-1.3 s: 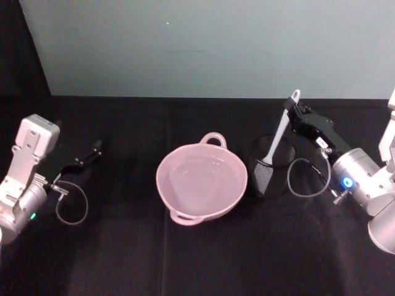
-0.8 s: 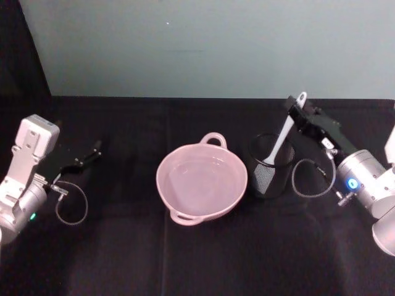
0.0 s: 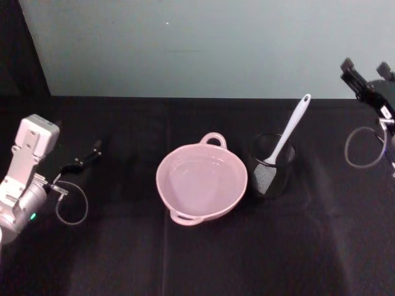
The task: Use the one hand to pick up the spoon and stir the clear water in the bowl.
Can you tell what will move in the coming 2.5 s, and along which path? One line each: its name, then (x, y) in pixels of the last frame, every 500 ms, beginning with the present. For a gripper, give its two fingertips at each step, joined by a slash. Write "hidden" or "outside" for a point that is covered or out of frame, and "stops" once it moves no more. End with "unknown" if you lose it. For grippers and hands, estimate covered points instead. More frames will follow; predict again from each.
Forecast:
robot's right gripper: (345, 65)/(381, 67) (326, 112)/(361, 108) (298, 132)/(330, 122) stops

